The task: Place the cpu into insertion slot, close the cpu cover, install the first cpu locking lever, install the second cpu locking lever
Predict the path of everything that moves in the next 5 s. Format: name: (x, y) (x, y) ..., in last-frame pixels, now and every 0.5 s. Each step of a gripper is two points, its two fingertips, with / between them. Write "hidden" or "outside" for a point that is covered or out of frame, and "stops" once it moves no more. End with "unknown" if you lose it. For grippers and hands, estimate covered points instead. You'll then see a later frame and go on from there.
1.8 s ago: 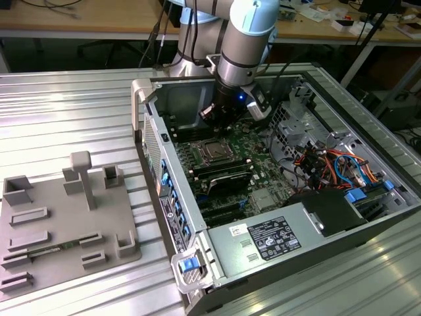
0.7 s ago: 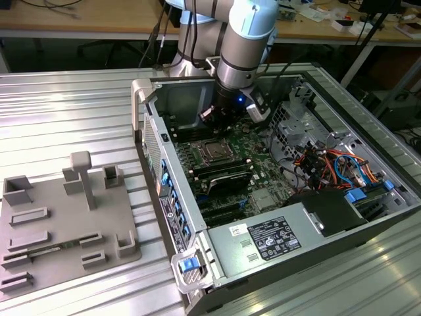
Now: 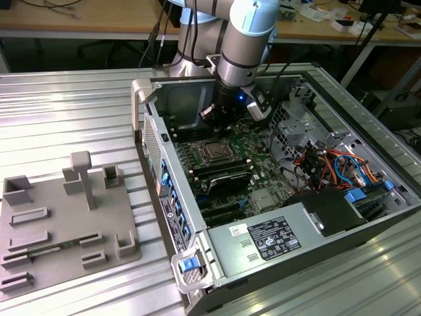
gripper: (220, 133)/(220, 133) (220, 134)/(219, 134) (219, 135)/(219, 135) (220, 132)/(220, 132) (215, 132)/(215, 132) (212, 133)/(212, 133) (211, 131)/(211, 132) (211, 129)/(211, 129) (209, 129)/(209, 129) (207, 129)/(207, 129) (206, 128)/(206, 128)

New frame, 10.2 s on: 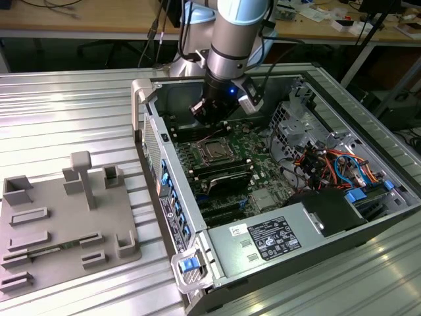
gripper: (211, 129)/(211, 129) (213, 130)/(213, 130) (214, 130)/(214, 130) (217, 131)/(217, 131) (217, 131)/(217, 132) stops

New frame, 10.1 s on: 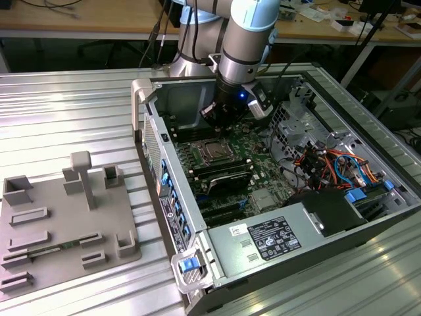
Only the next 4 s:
gripper: (221, 133)/(221, 133) (222, 135)/(222, 135) (224, 137)/(223, 137) (225, 138)/(224, 138) (225, 138)/(225, 138) (225, 138)/(225, 138) (226, 138)/(226, 138) stops

